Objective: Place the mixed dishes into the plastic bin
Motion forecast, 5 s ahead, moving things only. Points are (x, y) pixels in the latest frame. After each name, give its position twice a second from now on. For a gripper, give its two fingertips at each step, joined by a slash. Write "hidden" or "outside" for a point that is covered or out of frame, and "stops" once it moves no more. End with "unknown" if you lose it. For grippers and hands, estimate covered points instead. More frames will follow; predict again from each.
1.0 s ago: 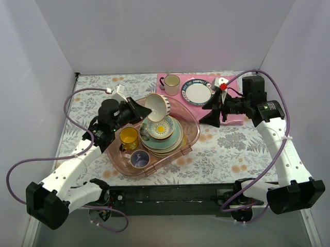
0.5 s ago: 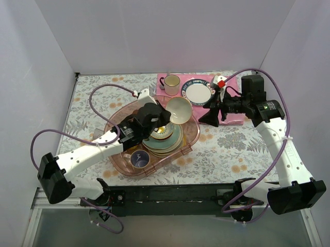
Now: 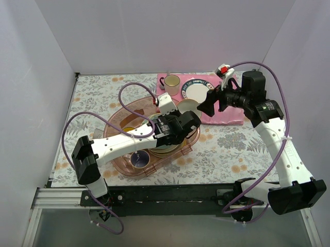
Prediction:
cream bowl with striped outside: (189, 111) (191, 110) (193, 110) (190, 110) (182, 111) (168, 116) (162, 122) stops
robot's left gripper: (175, 116)/(177, 116) (178, 113)/(180, 113) (178, 116)/(180, 115) (177, 116)/(180, 115) (157, 117)/(176, 108) (128, 118)/(144, 115) (119, 127)/(135, 124) (118, 129)/(135, 126) (118, 123)/(138, 121) (112, 86)/(135, 82) (85, 83)/(103, 74)
robot's right gripper: (197, 107)/(208, 96) (197, 104)/(206, 98) (198, 103)/(200, 101) (198, 103)/(198, 103) (189, 103)/(189, 103) (168, 113)/(168, 113) (163, 116)/(163, 116) (164, 116)/(167, 110) (190, 97)/(200, 86) (222, 94)/(239, 85) (245, 84)/(268, 81)

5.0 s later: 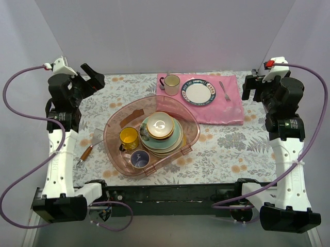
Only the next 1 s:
robot's right gripper: (244, 84)/(267, 81) (248, 81)/(272, 79) (249, 81)/(273, 79)

